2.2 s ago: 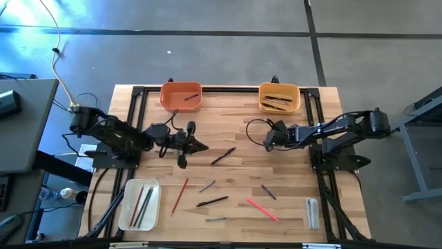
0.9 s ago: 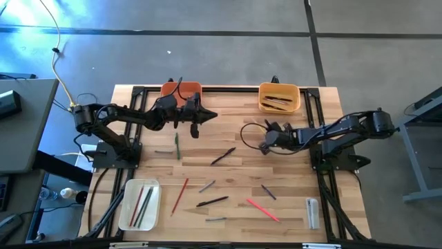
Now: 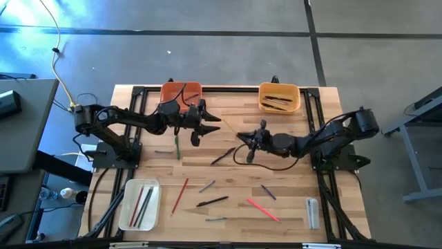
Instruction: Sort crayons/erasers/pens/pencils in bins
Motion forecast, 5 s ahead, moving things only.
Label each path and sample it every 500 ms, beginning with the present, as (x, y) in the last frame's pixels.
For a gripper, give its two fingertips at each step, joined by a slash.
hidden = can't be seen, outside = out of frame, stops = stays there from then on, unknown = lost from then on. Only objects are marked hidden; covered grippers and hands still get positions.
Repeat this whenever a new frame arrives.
yellow pencil: (235, 132) (235, 140) (236, 147) (233, 153) (232, 153) (226, 152) (210, 148) hidden hidden hidden (135, 209)
robot's left gripper: (221, 120)/(220, 127) (222, 129)/(220, 138) (223, 137)/(221, 145) (226, 145)/(224, 151) (225, 150)/(225, 151) (225, 150)/(225, 150) (213, 155)/(213, 155) (188, 171)/(188, 171) (160, 192)/(160, 192) (150, 200)/(150, 200) (150, 194)/(151, 198)
robot's right gripper: (237, 135)/(237, 134) (233, 141)/(233, 140) (233, 146)/(233, 146) (231, 153)/(231, 152) (231, 153)/(231, 153) (231, 152)/(232, 148) (243, 149)/(245, 144) (246, 148)/(246, 147) stops

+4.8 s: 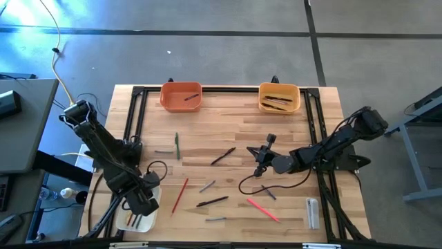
robot's left gripper: (149, 196)/(150, 197) (150, 195)/(151, 200) (173, 162)/(173, 162) (178, 147)/(178, 148) (174, 145)/(174, 150) (171, 146)/(171, 152) (169, 150)/(167, 155) (170, 152)/(167, 156) (170, 153)/(170, 153) (173, 151)/(173, 151) (183, 126)/(183, 126)

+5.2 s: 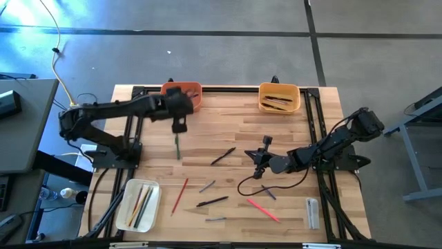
robot's left gripper: (186, 109)/(186, 109) (189, 92)/(189, 92) (192, 92)/(192, 94) (194, 93)/(195, 95) (203, 105)/(203, 105) (195, 107)/(195, 107) stops
robot's right gripper: (245, 152)/(245, 152) (245, 152)/(245, 152) (245, 152)/(245, 152) (244, 149)/(244, 149) (235, 144)/(235, 144) (229, 148)/(229, 148) (226, 156)/(225, 150) (228, 153)/(228, 150) (235, 140)/(235, 139) (268, 98)/(268, 97) (279, 96)/(279, 96)

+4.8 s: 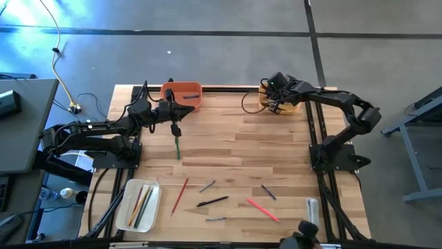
gray crayon: (216, 219) (216, 219) (216, 219) (216, 219) (216, 219) (216, 219) (216, 219) (216, 219) (215, 211) (215, 203) (213, 195)
robot's left gripper: (195, 108)/(195, 108) (195, 108)/(195, 108) (195, 108)/(195, 108) (195, 108)/(195, 108) (195, 108)/(195, 108) (195, 108)/(195, 108) (195, 108)/(195, 108) (195, 108)/(195, 108) (195, 109)/(195, 109) (196, 115)/(196, 115) (197, 141)/(197, 143)
robot's right gripper: (277, 96)/(277, 95) (279, 100)/(279, 99) (280, 100)/(282, 95) (259, 136)/(259, 136) (239, 177)/(239, 177) (228, 199)/(228, 199) (227, 219)/(226, 212) (226, 222)/(225, 215) (224, 215)/(224, 212) (225, 201)/(225, 200) (225, 185)/(225, 184)

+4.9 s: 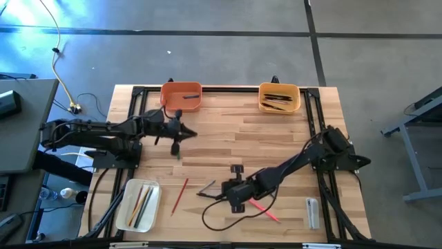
gray crayon: (214, 197) (210, 185) (209, 181) (209, 181) (207, 171) (207, 165) hidden hidden hidden (192, 101) (192, 101)
robot's left gripper: (197, 134)/(197, 135) (199, 158)/(198, 165) (208, 168)/(205, 176) (207, 171)/(205, 176) (206, 170)/(206, 171) (199, 143)/(199, 143) (182, 101)/(182, 101) (181, 97)/(181, 97) (181, 93)/(182, 96) (195, 102)/(195, 102) (206, 134)/(206, 134)
robot's right gripper: (225, 188)/(225, 187) (222, 177)/(222, 176) (221, 175)/(221, 174) (221, 175)/(221, 174) (220, 174)/(220, 172) (237, 162)/(238, 154) (253, 141)/(253, 140) (251, 142)/(251, 142) (251, 143)/(251, 143) (253, 148)/(253, 148) (256, 170)/(256, 170)

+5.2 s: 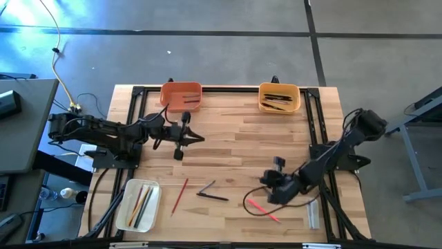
pink pencil: (264, 211) (264, 211) (264, 211) (264, 211) (263, 210) (256, 202) (238, 178) (226, 161) (225, 147) (224, 147) (221, 145)
robot's left gripper: (205, 139)/(205, 139) (205, 139)/(205, 139) (205, 140)/(205, 140) (205, 140)/(205, 140) (205, 137)/(205, 138) (205, 135)/(205, 135) (205, 132)/(205, 133) (203, 123)/(203, 123) (202, 138)/(201, 143) (217, 144)/(215, 153) (220, 141)/(220, 150)
robot's right gripper: (261, 180)/(261, 179) (272, 213)/(274, 204) (269, 217)/(271, 209) (265, 215)/(267, 209) (267, 209)/(267, 206) (259, 200)/(259, 199) (243, 175)/(243, 174) (225, 158)/(225, 158) (221, 145)/(221, 145) (221, 147)/(221, 146) (221, 149)/(221, 148)

